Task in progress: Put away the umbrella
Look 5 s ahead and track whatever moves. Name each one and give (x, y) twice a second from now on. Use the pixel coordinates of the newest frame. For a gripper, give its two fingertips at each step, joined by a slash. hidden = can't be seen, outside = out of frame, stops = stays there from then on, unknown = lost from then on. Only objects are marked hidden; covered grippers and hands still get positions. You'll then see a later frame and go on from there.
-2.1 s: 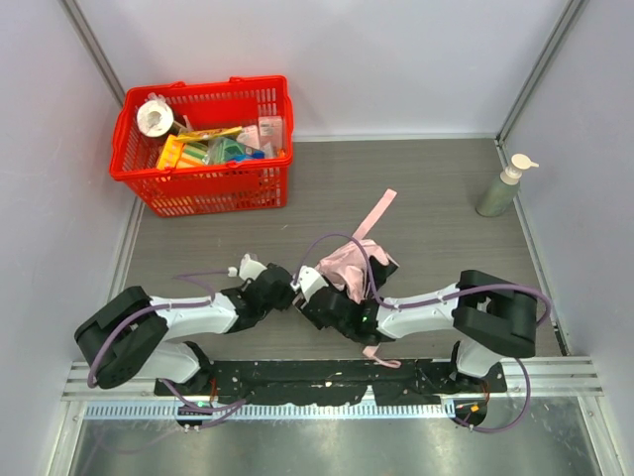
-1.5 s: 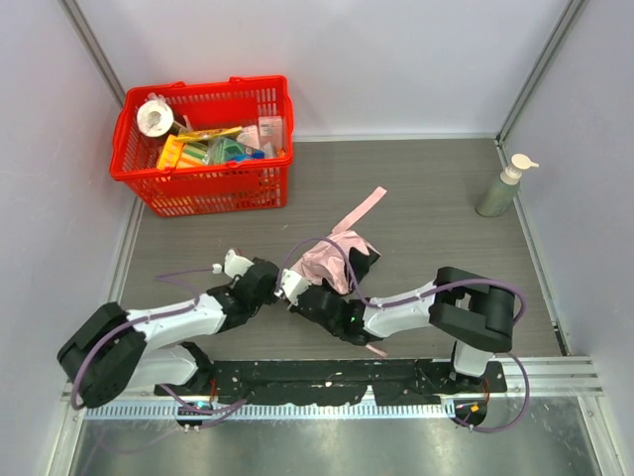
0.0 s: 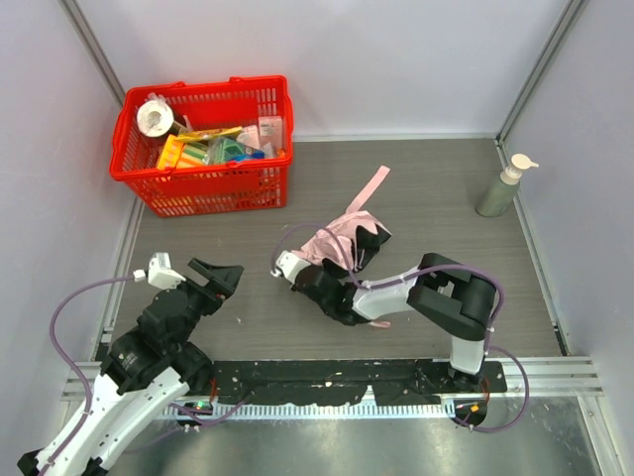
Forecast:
pink folding umbrella: (336, 250) (319, 248) (315, 249) (315, 249) (314, 248) (316, 249) (317, 254) (316, 254) (313, 251) (312, 246) (308, 246)
robot's left gripper: (223, 282)/(240, 265) (254, 302)/(270, 280) (266, 287)/(278, 262) (270, 280)/(282, 255) (275, 270)/(281, 258) (279, 268)/(282, 262) (276, 275)/(279, 269) (277, 277)/(280, 271) (278, 277)/(280, 272) (262, 284)/(276, 258) (266, 281)/(281, 258)
robot's right gripper: (310, 275)/(313, 270) (292, 280)/(295, 275) (289, 281)/(292, 277) (287, 281)/(290, 278) (287, 280)/(290, 277) (290, 279)/(296, 272) (297, 287)/(313, 269) (286, 294)/(298, 272) (293, 280)/(294, 278) (290, 276)/(292, 273) (289, 279)/(290, 278)

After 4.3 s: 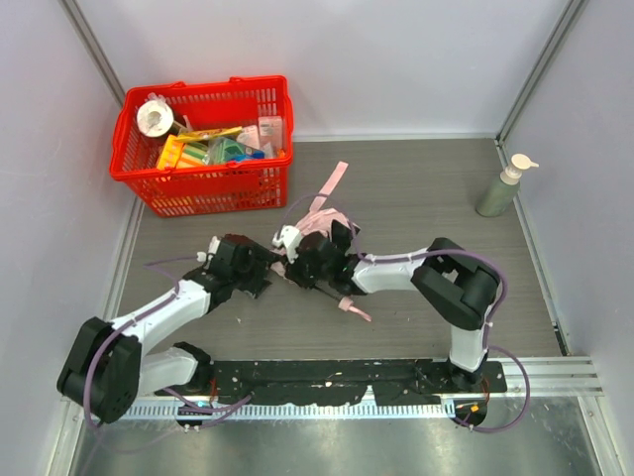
robot's left gripper: (268, 280)/(280, 256) (264, 282)/(279, 259) (269, 278)/(284, 255) (266, 277)/(280, 255) (268, 277)/(282, 251) (279, 275)/(286, 260) (280, 271)/(282, 266) (281, 273)/(283, 267) (281, 277)/(283, 270) (281, 278)/(283, 272) (269, 283)/(280, 257)
robot's right gripper: (291, 275)/(293, 272) (287, 279)/(289, 277) (289, 279)/(291, 278) (290, 279)/(291, 278) (290, 280)/(291, 278) (292, 278)/(293, 277) (290, 279)/(295, 276) (293, 282)/(308, 265) (289, 294)/(299, 269) (294, 281)/(297, 275) (290, 287)/(295, 279)

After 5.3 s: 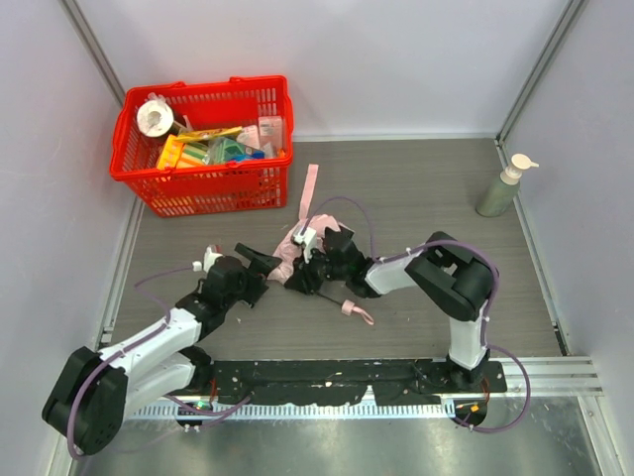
pink folding umbrella: (308, 251) (307, 249) (307, 250) (307, 251) (308, 252) (308, 253) (306, 252) (301, 253) stops
robot's left gripper: (265, 284)/(278, 259) (270, 285)/(282, 260) (279, 275)/(286, 260) (280, 272)/(282, 266) (281, 273)/(284, 267) (278, 272)/(280, 266) (275, 274)/(279, 265) (262, 285)/(275, 260) (263, 282)/(277, 257) (253, 285)/(265, 257) (270, 279)/(280, 254)

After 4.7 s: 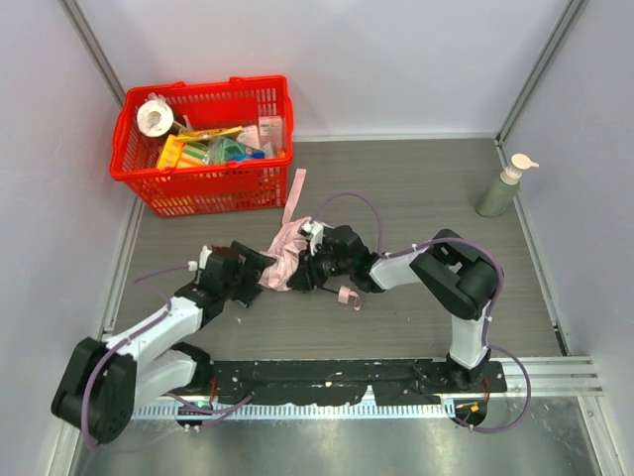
robot's left gripper: (260, 287)/(272, 259) (274, 274)/(278, 262) (273, 275)/(275, 268) (270, 280)/(272, 274) (270, 283)/(272, 276) (270, 285)/(273, 278) (258, 288)/(271, 261) (256, 284)/(271, 260) (263, 287)/(276, 260) (266, 276)/(278, 250) (271, 262)/(273, 259)
robot's right gripper: (289, 285)/(293, 281) (290, 282)/(294, 278) (292, 297)/(306, 283) (282, 277)/(299, 253) (278, 303)/(288, 279) (283, 287)/(285, 283) (282, 292)/(286, 284) (278, 287)/(282, 282) (281, 283)/(283, 281) stops

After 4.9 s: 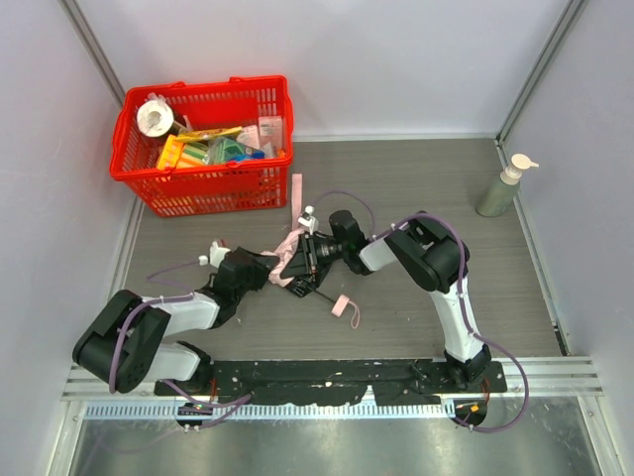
pink folding umbrella: (300, 259) (300, 261) (299, 263) (298, 264) (298, 265) (298, 266) (295, 267) (295, 269) (296, 272) stops
robot's left gripper: (271, 264)/(274, 259) (270, 269)/(273, 261) (270, 276)/(273, 268) (272, 279)/(275, 270) (270, 280)/(273, 272) (266, 287)/(271, 260) (258, 294)/(268, 268) (266, 285)/(276, 262) (270, 279)/(272, 273) (275, 284)/(278, 277) (279, 283)/(281, 276)
robot's right gripper: (282, 280)/(285, 280) (280, 284)/(291, 280) (279, 297)/(293, 280) (283, 292)/(296, 275) (282, 289)/(294, 274) (281, 298)/(290, 285) (279, 296)/(285, 288) (280, 296)/(283, 292) (281, 296)/(285, 293) (308, 291)/(323, 279) (284, 283)/(300, 264)

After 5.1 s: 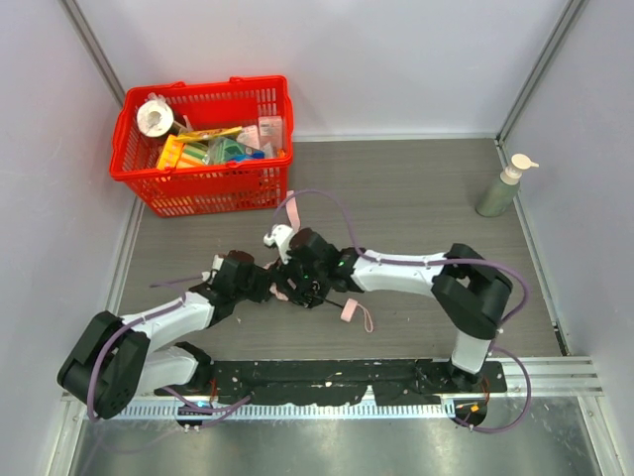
robot's left gripper: (279, 283)/(281, 276) (277, 284)/(279, 276) (275, 289)/(278, 281) (272, 290)/(274, 282) (265, 297)/(276, 271) (269, 289)/(284, 265) (277, 284)/(290, 261) (288, 272)/(289, 268) (286, 276)/(288, 271) (286, 281)/(288, 275) (283, 281)/(285, 275)
robot's right gripper: (279, 289)/(294, 269) (277, 292)/(292, 274) (283, 303)/(295, 282) (282, 297)/(292, 282) (284, 296)/(291, 286) (288, 295)/(293, 290) (283, 288)/(286, 290) (288, 283)/(290, 288) (286, 288)/(300, 285) (289, 302)/(304, 280) (294, 289)/(301, 281)

